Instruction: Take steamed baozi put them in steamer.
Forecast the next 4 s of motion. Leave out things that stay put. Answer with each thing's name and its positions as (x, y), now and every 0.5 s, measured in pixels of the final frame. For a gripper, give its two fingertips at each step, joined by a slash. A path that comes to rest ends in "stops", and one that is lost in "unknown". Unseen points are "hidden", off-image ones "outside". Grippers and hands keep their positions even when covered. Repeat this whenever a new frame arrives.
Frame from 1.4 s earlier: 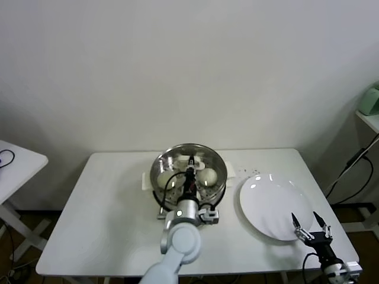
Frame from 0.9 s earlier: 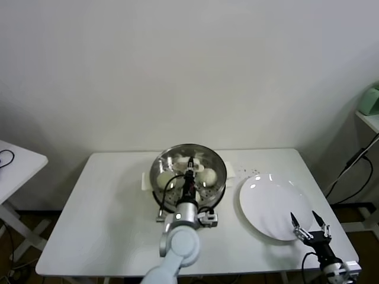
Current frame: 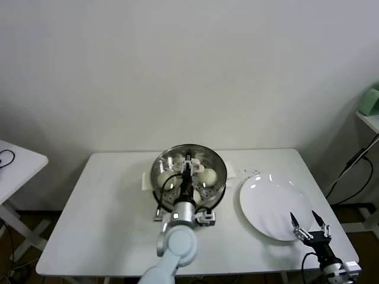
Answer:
robot's left gripper: (187, 153)/(188, 161) (184, 149)/(186, 165) (184, 150)/(187, 166) (176, 149)/(181, 165) (153, 157)/(167, 173) (117, 172)/(141, 181) (88, 194)/(111, 194) (78, 203)/(101, 201) (76, 206)/(99, 203)

